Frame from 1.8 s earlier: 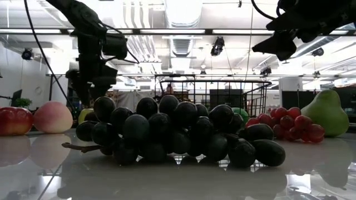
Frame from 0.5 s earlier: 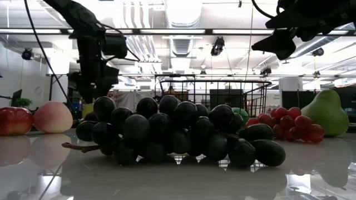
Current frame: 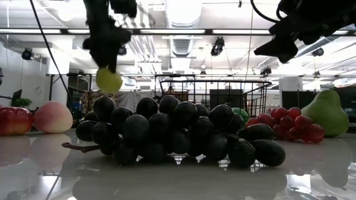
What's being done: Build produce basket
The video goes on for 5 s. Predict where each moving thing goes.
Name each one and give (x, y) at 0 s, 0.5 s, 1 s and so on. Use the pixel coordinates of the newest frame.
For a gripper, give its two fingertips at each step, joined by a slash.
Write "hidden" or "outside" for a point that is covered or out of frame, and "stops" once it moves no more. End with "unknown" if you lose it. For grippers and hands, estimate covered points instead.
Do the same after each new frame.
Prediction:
yellow-green pear: (109, 80) (146, 43) (174, 62) (193, 84) (190, 104) (185, 113) hidden hidden hidden hidden hidden
robot's left gripper: (106, 72)/(112, 71) (143, 40)/(145, 32) (182, 48)/(182, 43) (188, 79)/(193, 78) (183, 97)/(188, 97) (177, 104)/(181, 104) (175, 106)/(180, 107) (176, 103)/(180, 103) (190, 60)/(194, 56) (198, 1)/outside outside
robot's right gripper: (270, 32)/(257, 50) (268, 19)/(252, 37) (276, 13)/(257, 34) (280, 14)/(261, 35) (281, 22)/(262, 42) (281, 21)/(263, 42) (281, 21)/(262, 42) (280, 18)/(262, 41) (273, 14)/(259, 39) (271, 11)/(257, 44) (287, 58)/(293, 79)

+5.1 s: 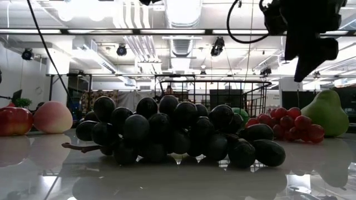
red grape bunch: (286, 125) (286, 125) (286, 125) (286, 125) (285, 123) (258, 81) (223, 27) (218, 56) (217, 87) (220, 104) (220, 114)
robot's right gripper: (289, 62)/(298, 80) (286, 89)/(299, 96) (296, 118)/(301, 117) (292, 114)/(294, 114) (289, 110)/(290, 110) (264, 58)/(264, 60) (230, 10)/(230, 12) (220, 45)/(221, 45) (219, 76)/(221, 76) (224, 92)/(225, 92) (225, 93)/(229, 91)

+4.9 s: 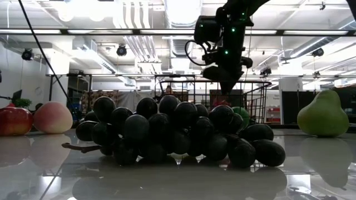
dark round fruit: (97, 123) (97, 123) (97, 123) (97, 123) (97, 123) (97, 123) (116, 91) (136, 59) (153, 36) (167, 20) (182, 4)
robot's left gripper: outside outside (165, 13)/outside (130, 55)/(123, 39) (108, 92)/(95, 84) (105, 118)/(91, 121) (104, 122)/(93, 125) (128, 91)/(120, 89) (157, 26)/(152, 15) (178, 5)/outside (186, 6)/outside
robot's right gripper: (225, 93)/(229, 91) (224, 83)/(229, 80) (224, 46)/(228, 46) (225, 27)/(227, 29) (227, 31)/(229, 33) (227, 36)/(229, 38) (227, 39)/(229, 40) (217, 42)/(219, 45) (199, 2)/(197, 16) outside outside

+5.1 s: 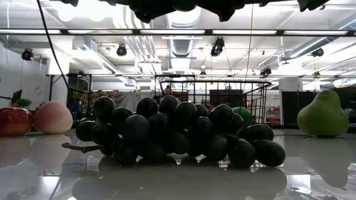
dark round fruit: (185, 1) (188, 7) (195, 20) (203, 45) (203, 77) (209, 97) (209, 104) (207, 111) stops
robot's left gripper: (186, 6)/outside (185, 7)/outside (173, 10)/(172, 6) (156, 13)/(156, 12) (151, 10)/(151, 8) (147, 11)/(146, 8) (147, 11)/(146, 9) (147, 11)/(146, 9) (147, 14)/(147, 11) (147, 15)/(148, 8) (153, 19)/(149, 3)
robot's right gripper: outside outside (196, 16)/(200, 23) (200, 40)/(209, 45) (198, 76)/(210, 78) (205, 97)/(216, 94) (204, 100)/(218, 96) (204, 87)/(216, 84) (212, 44)/(221, 44) (233, 24)/(233, 32) (253, 25)/(245, 37)

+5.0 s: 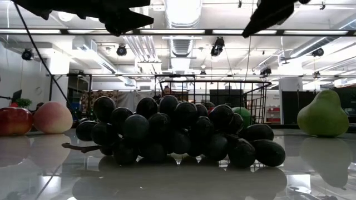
black grape bunch: (177, 132) (177, 132) (177, 132) (177, 132) (177, 132) (177, 132) (177, 133) (177, 133) (183, 95) (208, 32) (211, 31)
robot's left gripper: (153, 19)/(149, 3) (166, 25)/outside (146, 78)/(123, 52) (135, 107)/(107, 90) (146, 117)/(120, 97) (143, 121)/(124, 108) (138, 109)/(129, 102) (136, 104)/(132, 101) (154, 52)/(152, 48) outside (201, 0)/(201, 0)
robot's right gripper: (253, 25)/(245, 37) (270, 31)/(251, 49) (290, 24)/(260, 45) (291, 31)/(262, 50) (291, 33)/(263, 52) (291, 33)/(263, 52) (291, 33)/(263, 51) (290, 33)/(263, 51) (291, 33)/(262, 51) (293, 14)/(263, 34) outside/(278, 19)

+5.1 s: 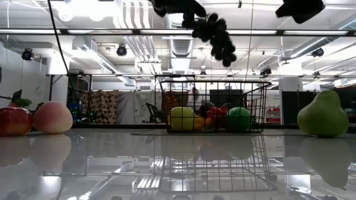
black grape bunch: (210, 34) (207, 55) (205, 76) (200, 96) (192, 109) stops
robot's left gripper: (200, 9)/(200, 9) (198, 44)/(198, 44) (196, 62)/(196, 62) (196, 68)/(196, 68) (192, 71)/(195, 72) (194, 32)/(196, 31) (198, 11)/(199, 10) stops
robot's right gripper: outside/(280, 13) outside/(277, 12) outside/(276, 15) outside/(275, 16) outside/(274, 17) (295, 12)/(288, 38) (312, 53)/(325, 65) (320, 80)/(335, 79) (319, 95)/(332, 91) (318, 98)/(327, 95) (318, 96)/(323, 95)

